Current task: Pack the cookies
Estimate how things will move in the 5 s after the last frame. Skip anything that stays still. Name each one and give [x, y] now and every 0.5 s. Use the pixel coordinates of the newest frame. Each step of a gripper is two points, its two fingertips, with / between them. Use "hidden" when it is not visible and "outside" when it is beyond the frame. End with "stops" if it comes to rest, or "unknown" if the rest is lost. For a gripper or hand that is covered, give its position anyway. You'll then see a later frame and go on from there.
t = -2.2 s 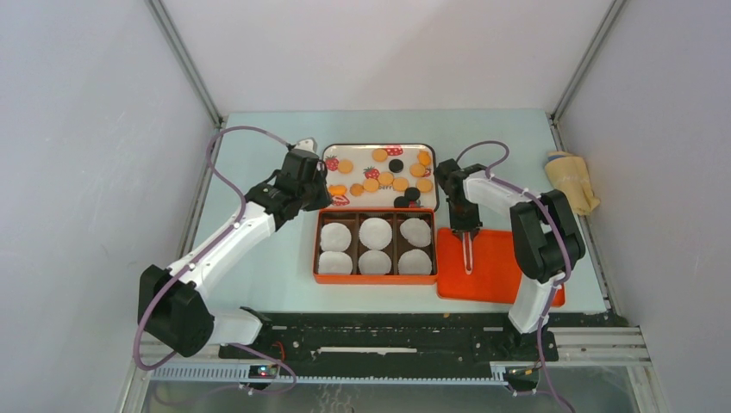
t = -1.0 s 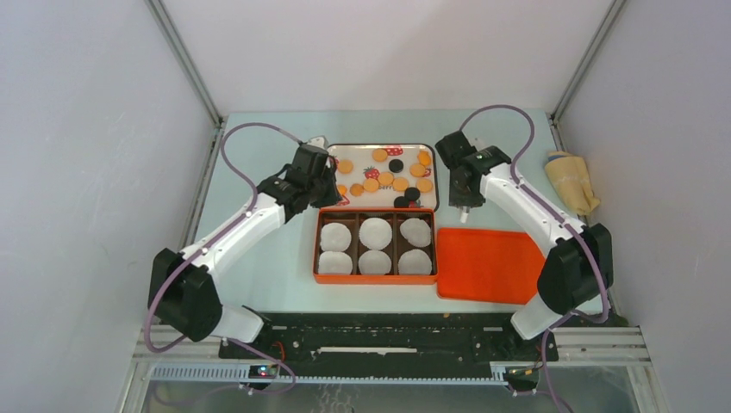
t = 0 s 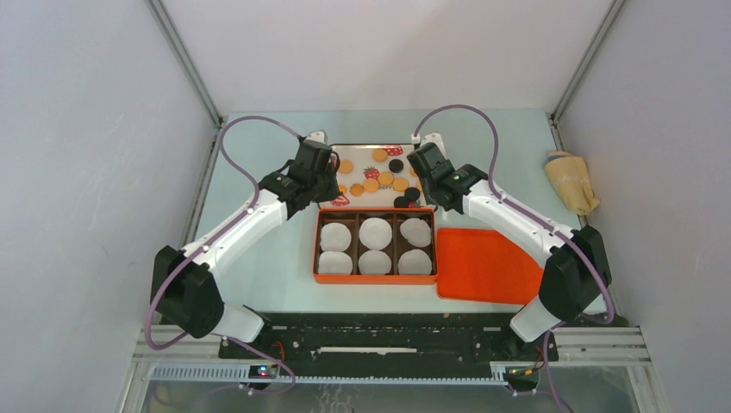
metal tongs with white handle: [435, 183] [425, 183] [416, 183] [406, 183] [405, 176] [374, 228] [363, 253] [363, 254] [373, 254] stops
black sandwich cookie: [395, 165] hidden hidden hidden hidden [346, 209] hidden hidden [342, 237] stops
left gripper: [336, 199]/[340, 195] [335, 199]/[339, 195] [334, 199]/[338, 196] [332, 200]/[337, 196] [325, 194]/[329, 190] [285, 172]/[287, 167] [287, 180]/[289, 175] [290, 180]/[292, 175] [294, 179]/[296, 175] stops
right gripper: [433, 205]/[445, 203] [423, 204]/[436, 202] [413, 203]/[427, 200] [403, 202]/[417, 199] [407, 199]/[419, 193] [384, 252]/[396, 242] [370, 275]/[380, 262] [366, 274]/[376, 260] [365, 263]/[374, 248] [369, 268]/[379, 250] [374, 265]/[386, 250]

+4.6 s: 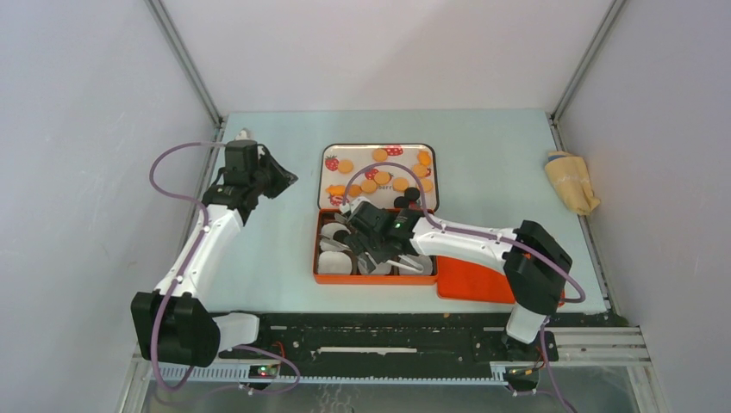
metal tongs with white handle: [373, 253] [376, 249] [376, 234] [387, 204] [403, 184] [407, 188] [408, 189] [393, 195] [365, 243] [355, 265] [354, 266]
round orange cookie: [400, 184] [400, 184] [400, 184] [400, 184] hidden hidden hidden [368, 173] [338, 223] [328, 252] [330, 263]
right gripper: [370, 269]/[380, 250] [375, 263]/[388, 250] [380, 251]/[394, 242] [390, 226]/[404, 219] [403, 205]/[417, 200] [407, 208]/[421, 202] [408, 209]/[421, 203] [396, 216]/[409, 208] [370, 260]/[382, 249] [360, 281]/[370, 268] [358, 283]/[368, 269]

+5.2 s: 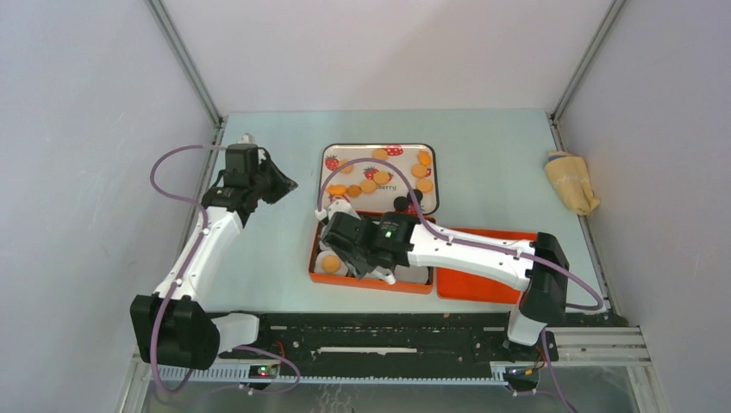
metal tongs with white handle: [355, 260] [387, 199] [395, 191] [397, 191] [399, 187] [397, 237] [395, 252] [401, 260] [403, 263] [403, 264] [406, 246]
round orange cookie: [382, 178] hidden hidden hidden [385, 169] [374, 217] hidden [376, 234] [376, 234] hidden [378, 234]
right gripper: [360, 277]/[370, 265] [388, 222]/[402, 215] [392, 211]/[411, 205] [396, 209]/[414, 203] [402, 205]/[416, 198] [401, 255]/[414, 245] [397, 268]/[410, 258] [391, 262]/[410, 251] [392, 263]/[412, 252] [401, 273]/[418, 262] [405, 260]/[420, 251]

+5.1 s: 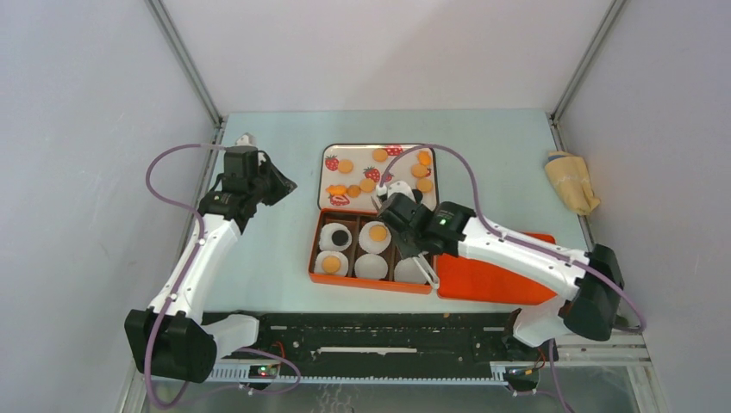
metal tongs with white handle: [407, 242] [396, 202] [395, 170] [391, 166] [390, 163] [390, 163] [404, 174] [401, 255] [394, 287] [395, 285] [412, 244]
round orange cookie: [379, 155] [379, 155] [379, 155] hidden hidden hidden hidden [369, 230] [364, 264] hidden [373, 268]
right gripper: [405, 257]/[420, 249] [395, 218]/[411, 212] [392, 190]/[409, 185] [387, 185]/[405, 180] [388, 180]/[404, 175] [387, 177]/[401, 173] [403, 192]/[416, 187] [407, 273]/[419, 262] [395, 306]/[409, 294] [394, 304]/[411, 291] [412, 261]/[429, 253]

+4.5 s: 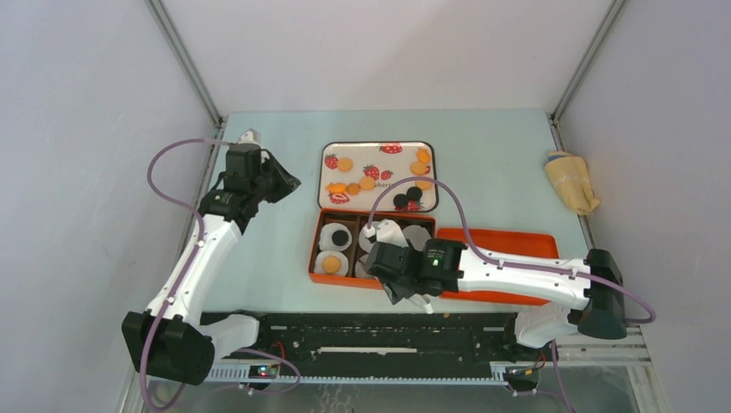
metal tongs with white handle: [395, 285] [413, 241] [423, 194] [427, 173] [424, 178] [424, 178] [425, 183] [429, 185] [436, 234] [439, 269] [437, 264]
round orange cookie: [419, 169] [419, 169] hidden hidden hidden hidden hidden hidden [418, 202] [420, 240] [418, 243]
right gripper: [394, 303]/[411, 291] [413, 258]/[430, 250] [422, 213]/[438, 209] [422, 192]/[439, 190] [418, 194]/[435, 191] [418, 194]/[435, 191] [420, 198]/[436, 195] [427, 200]/[441, 197] [437, 249]/[451, 243] [440, 282]/[455, 275] [439, 277]/[455, 270]

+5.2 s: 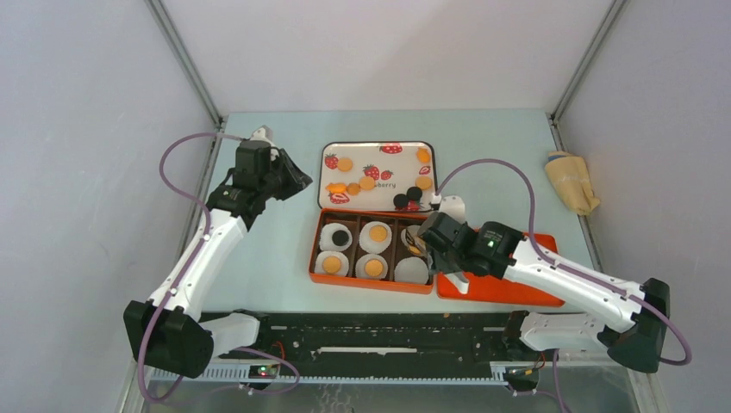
metal tongs with white handle: [435, 260] [440, 212] [438, 193] [425, 175] [421, 172] [428, 179] [438, 188] [438, 255] [430, 292] [432, 283] [453, 194]
round orange cookie: [424, 183] [424, 183] [424, 183] hidden hidden hidden [425, 161] [419, 228] hidden [410, 270] [410, 270]
right gripper: [440, 274]/[456, 266] [444, 227]/[459, 220] [437, 211]/[453, 207] [421, 192]/[438, 190] [418, 190]/[433, 187] [428, 198]/[442, 194] [440, 209]/[454, 203] [441, 273]/[454, 265] [432, 308]/[446, 299] [434, 296]/[449, 288] [448, 213]/[462, 212]

